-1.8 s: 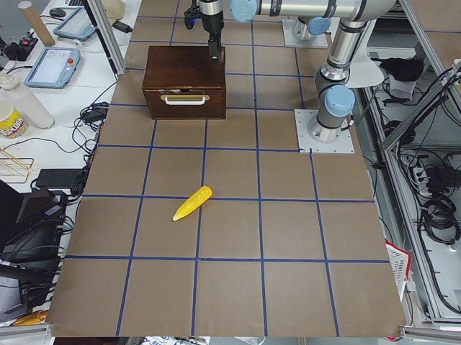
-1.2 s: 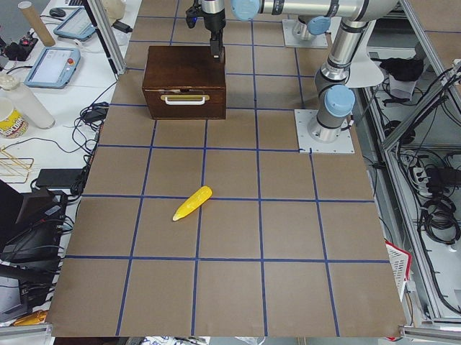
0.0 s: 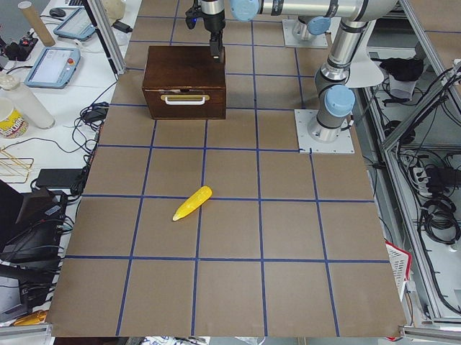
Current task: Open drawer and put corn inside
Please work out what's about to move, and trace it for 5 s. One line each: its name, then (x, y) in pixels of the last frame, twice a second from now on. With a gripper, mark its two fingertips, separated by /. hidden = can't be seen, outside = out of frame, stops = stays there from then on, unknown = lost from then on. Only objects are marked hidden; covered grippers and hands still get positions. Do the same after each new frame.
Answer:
robot's left gripper: (218, 63)/(220, 50) (217, 64)/(219, 50) (211, 69)/(212, 54) (195, 91)/(197, 75) (184, 116)/(188, 98) (179, 122)/(183, 103) (180, 123)/(183, 104) (180, 121)/(183, 102) (181, 119)/(185, 100) (182, 121)/(186, 102) (182, 122)/(185, 104)

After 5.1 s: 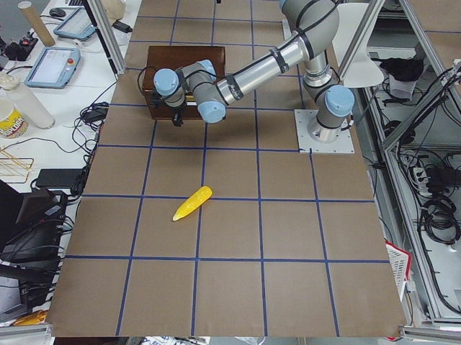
wooden drawer with white handle: (185, 101) (185, 103) (185, 104) (185, 105) (184, 107) (184, 109) stops
robot's left gripper: (181, 123)/(185, 104) (179, 125)/(184, 106) (179, 129)/(184, 110) (179, 133)/(184, 114) (178, 136)/(184, 117) (179, 140)/(184, 121) (179, 141)/(185, 122) (179, 144)/(185, 124) (180, 148)/(186, 128) (180, 149)/(186, 130) (183, 159)/(185, 138)

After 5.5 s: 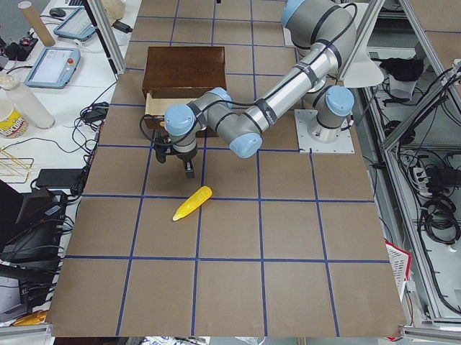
yellow corn cob: (193, 203) (193, 203) (193, 203) (193, 203) (192, 202) (189, 200) (182, 170) (174, 132) (169, 105) (174, 102) (178, 101)
robot's left gripper: (191, 176)/(188, 155) (195, 190)/(187, 170) (201, 200)/(190, 183) (202, 204)/(191, 188) (199, 208)/(188, 192) (195, 203)/(190, 196) (182, 190)/(179, 181) (170, 142)/(169, 137) (173, 105)/(173, 99) (178, 102)/(179, 96) (181, 106)/(181, 101)

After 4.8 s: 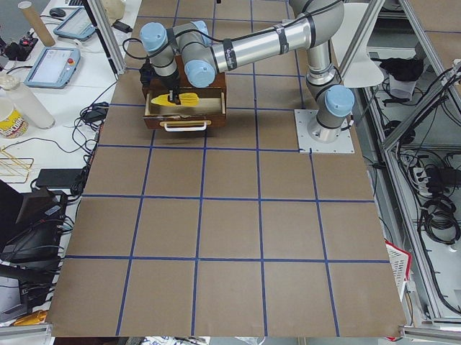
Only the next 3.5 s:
yellow corn cob: (176, 100) (180, 103) (184, 106) stops
robot's left gripper: (179, 104)/(180, 99) (185, 108)/(185, 103) (187, 110)/(188, 105) (187, 113)/(188, 99) (183, 102)/(185, 84) (180, 87)/(184, 70) (186, 75)/(189, 59) (197, 66)/(199, 52)

